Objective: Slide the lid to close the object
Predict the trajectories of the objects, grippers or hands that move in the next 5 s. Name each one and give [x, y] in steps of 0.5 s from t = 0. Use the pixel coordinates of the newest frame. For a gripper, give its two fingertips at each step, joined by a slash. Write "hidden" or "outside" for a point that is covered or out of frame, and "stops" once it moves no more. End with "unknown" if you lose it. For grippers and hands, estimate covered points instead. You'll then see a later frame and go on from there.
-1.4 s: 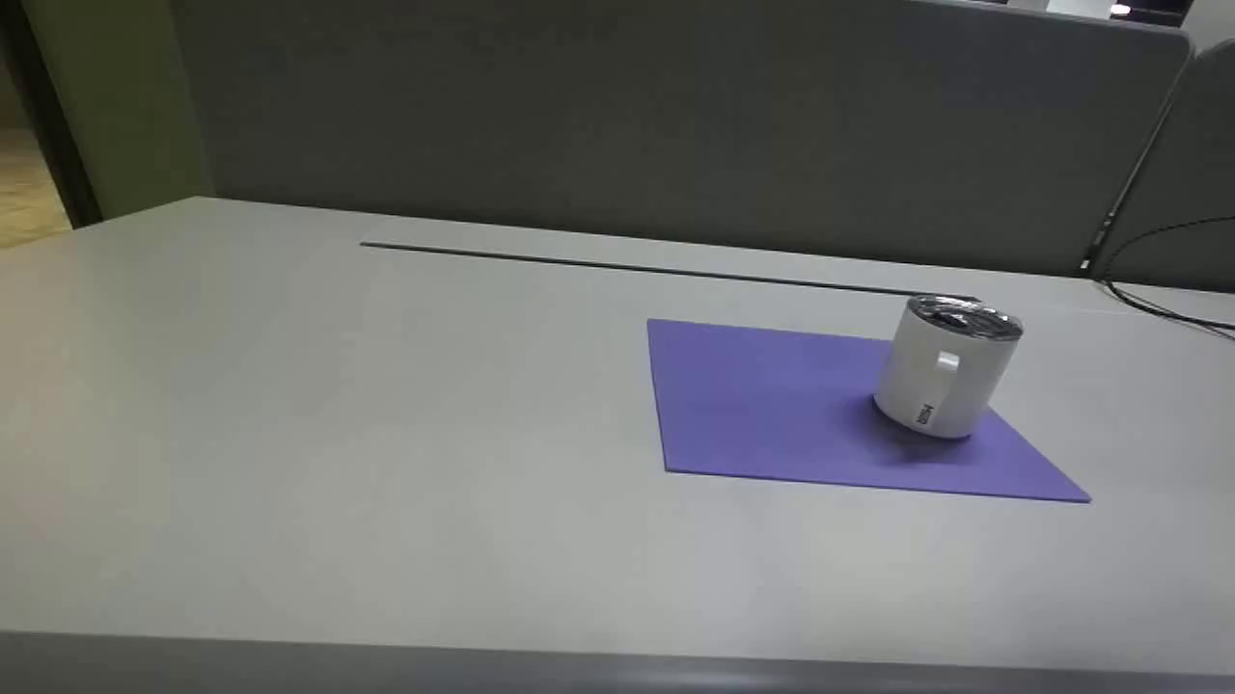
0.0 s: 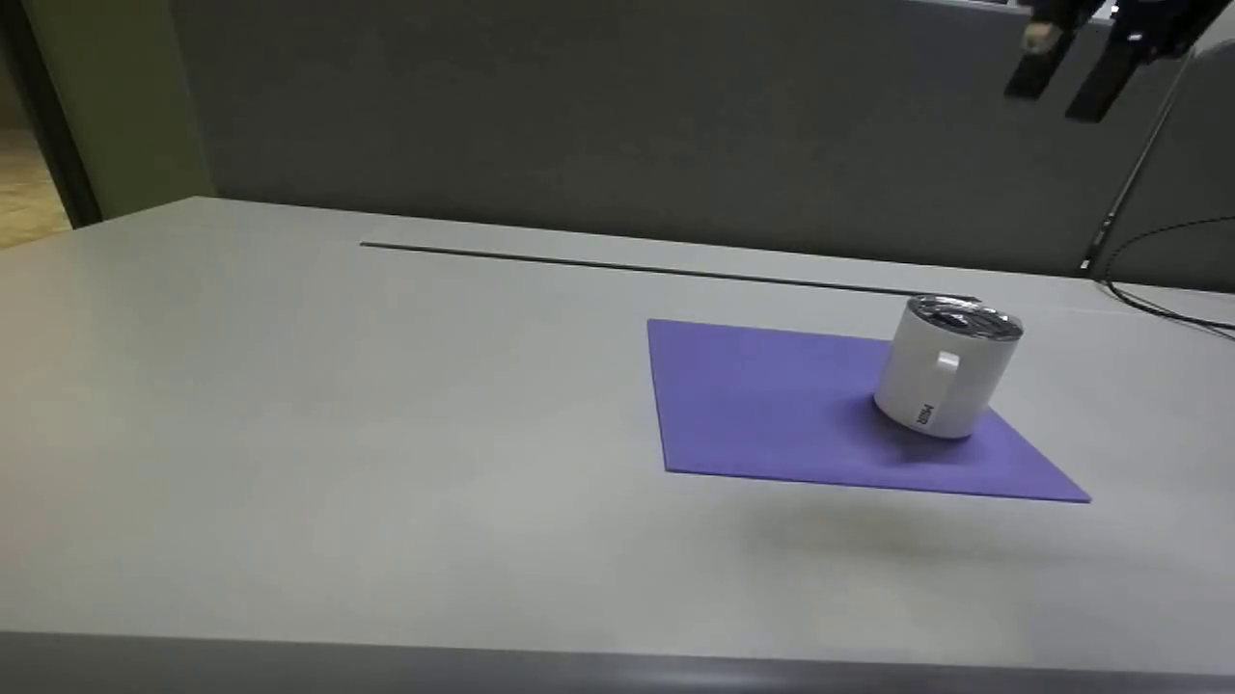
black robot gripper: [1019, 96]/[1083, 120] [983, 227]/[999, 232] [955, 291]/[966, 294] [953, 316]/[964, 320] [951, 307]/[962, 311] [948, 304]/[959, 307] [946, 310]/[957, 314] stops

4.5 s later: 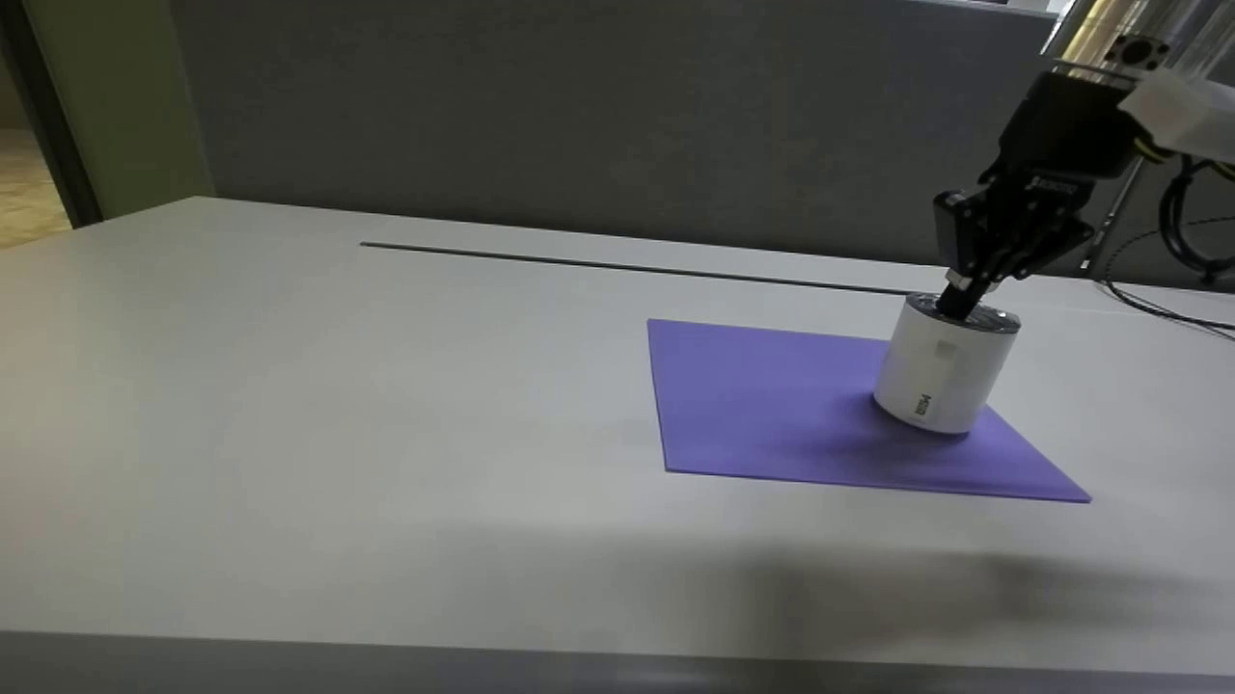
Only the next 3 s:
black robot gripper: [946, 314]/[957, 318] [941, 318]/[952, 322] [939, 321]/[951, 325] [945, 322]/[957, 326] [952, 322]/[964, 326] [976, 291]/[989, 295] [1005, 251]/[1021, 256]

